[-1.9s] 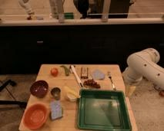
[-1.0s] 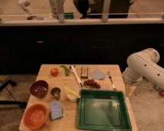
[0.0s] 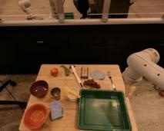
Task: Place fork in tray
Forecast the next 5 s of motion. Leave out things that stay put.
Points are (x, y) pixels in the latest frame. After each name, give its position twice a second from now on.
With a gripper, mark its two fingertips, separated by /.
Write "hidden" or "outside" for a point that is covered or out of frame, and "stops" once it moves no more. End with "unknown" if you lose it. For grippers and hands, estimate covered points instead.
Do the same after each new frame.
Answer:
robot's right gripper: (126, 96)/(121, 78) (126, 96)/(121, 78) (120, 94)/(121, 77) (110, 90)/(113, 74) (110, 90)/(113, 74) (108, 90)/(114, 76) (105, 87)/(111, 76) (105, 85)/(112, 74) (105, 85)/(113, 75) (104, 85)/(111, 76) (105, 87)/(112, 78)

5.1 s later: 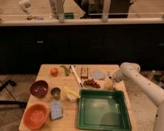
metal fork: (111, 80) (111, 80) (111, 80) (111, 81) (110, 82) (109, 82) (111, 81) (113, 78) (111, 78) (106, 81) (103, 90)
light blue sponge: (98, 75) (98, 75) (98, 75) (98, 75) (96, 75) (94, 75) stops
robot's right gripper: (104, 87)/(112, 78) (104, 88)/(111, 79) (104, 88)/(111, 78) (106, 86)/(110, 80) (109, 83)/(109, 82) (109, 83)/(109, 82) (110, 81)/(111, 81) (112, 79)/(113, 78) (111, 76)/(111, 75) (106, 80)/(106, 79) (103, 90)/(103, 89)

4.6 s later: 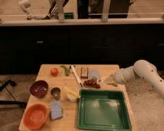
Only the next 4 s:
metal fork: (106, 82) (102, 92) (98, 101) (99, 105) (101, 107) (101, 107) (101, 108) (101, 109) (100, 110)
robot's right gripper: (105, 82)/(105, 81) (102, 92)/(102, 91) (97, 101)/(97, 100) (97, 107)/(96, 106) (98, 107)/(98, 106) (100, 108)/(100, 107) (101, 112)/(98, 103) (103, 116)/(98, 99) (103, 116)/(98, 99)

